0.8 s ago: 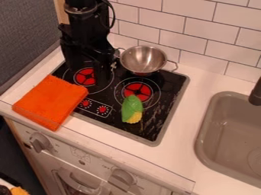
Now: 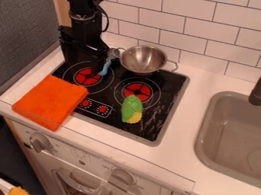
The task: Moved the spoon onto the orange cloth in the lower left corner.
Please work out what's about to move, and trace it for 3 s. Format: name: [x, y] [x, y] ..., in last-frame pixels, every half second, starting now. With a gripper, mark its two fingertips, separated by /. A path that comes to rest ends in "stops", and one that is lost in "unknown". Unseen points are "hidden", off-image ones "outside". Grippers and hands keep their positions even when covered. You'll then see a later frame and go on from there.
spoon with blue handle: [108, 61] [108, 61] [108, 61] [97, 60] [87, 58] [70, 68] [50, 85]
black robot gripper: [70, 66]/[96, 75] [77, 70]/[104, 79] [89, 73]/[107, 78] [79, 73]/[95, 77] [68, 72]/[83, 76] [51, 83]/[65, 88] [29, 101]/[42, 107]

